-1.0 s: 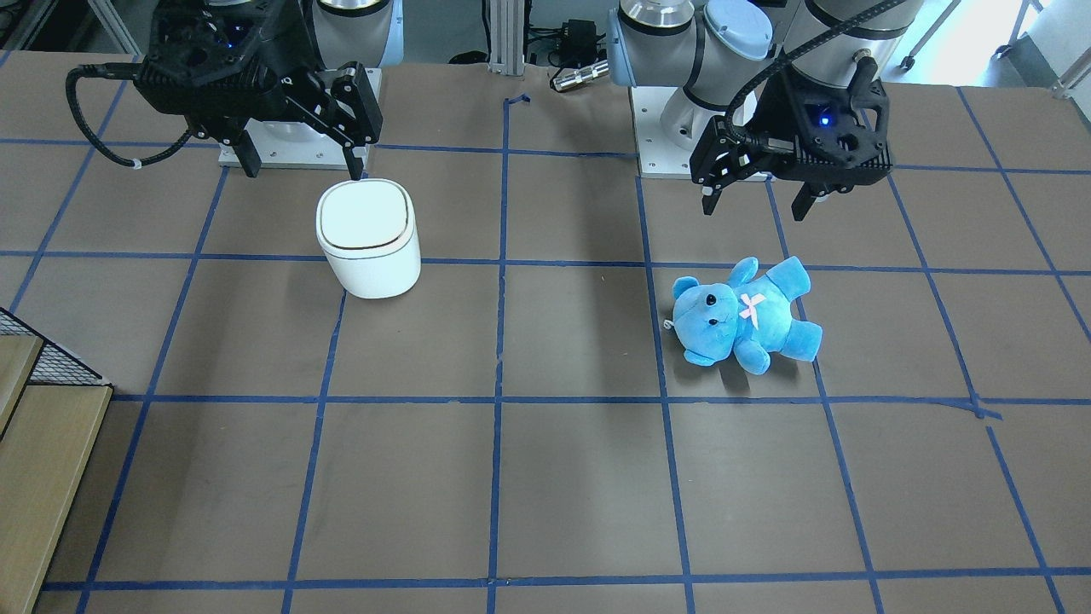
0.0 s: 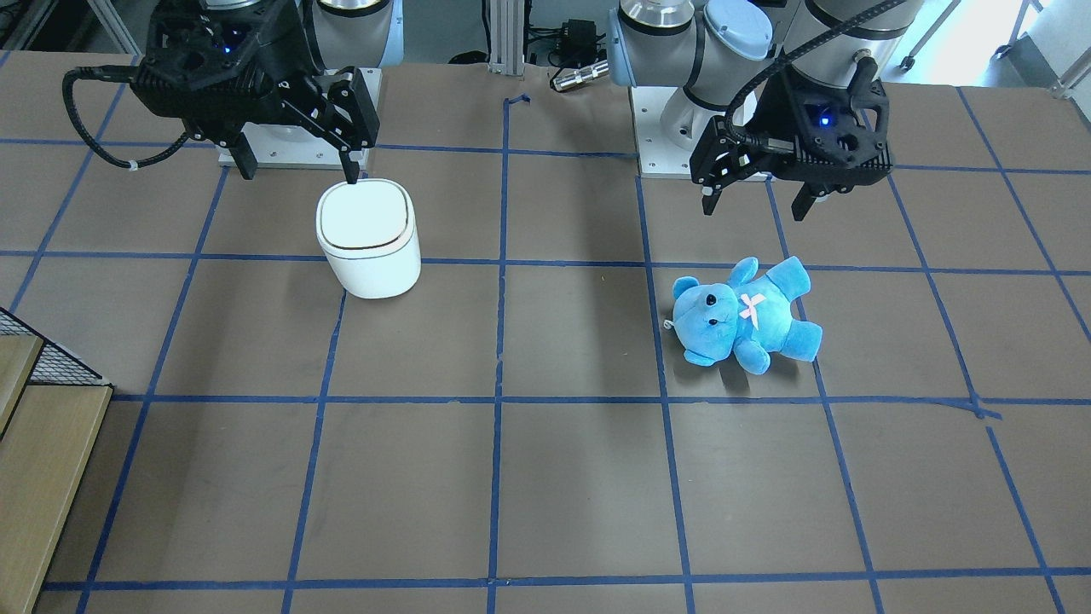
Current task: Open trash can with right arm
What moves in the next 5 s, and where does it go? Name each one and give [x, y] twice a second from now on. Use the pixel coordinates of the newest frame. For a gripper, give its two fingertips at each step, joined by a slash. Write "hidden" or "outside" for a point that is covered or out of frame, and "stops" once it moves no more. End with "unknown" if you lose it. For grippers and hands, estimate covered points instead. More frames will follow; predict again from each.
white trash can lid: [363, 213] [363, 213] [363, 213] [363, 213] [363, 213] [366, 209] [372, 199] [378, 189] stops
robot's right gripper: [349, 180]/[255, 173] [336, 182]/[245, 170] [326, 148]/[292, 142] [334, 168]/[333, 168] [351, 211]/[351, 211] [358, 216]/[344, 213] [373, 176]/[303, 164] [365, 151]/[280, 140] [359, 157]/[272, 146] stops

